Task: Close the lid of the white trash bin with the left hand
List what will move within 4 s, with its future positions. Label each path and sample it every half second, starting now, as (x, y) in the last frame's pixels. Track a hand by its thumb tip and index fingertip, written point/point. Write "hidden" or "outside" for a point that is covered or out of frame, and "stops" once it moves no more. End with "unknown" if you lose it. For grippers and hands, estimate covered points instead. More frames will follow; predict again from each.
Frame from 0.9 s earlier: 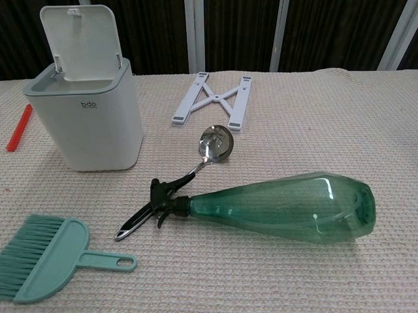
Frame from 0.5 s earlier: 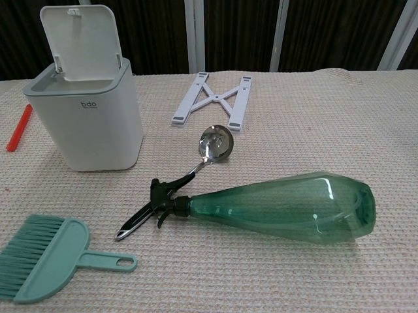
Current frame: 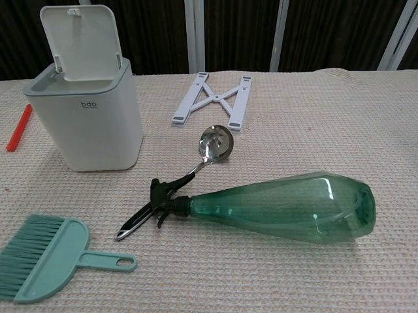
white trash bin lid: (83, 43) (83, 43) (83, 43) (81, 44) (76, 49) (76, 65) (78, 75) stops
left robot hand: outside outside outside (62, 13)/(79, 10) (50, 24)/(81, 27) (38, 50)/(72, 58) (34, 70)/(70, 81) (39, 65)/(76, 71) (42, 47)/(80, 47)

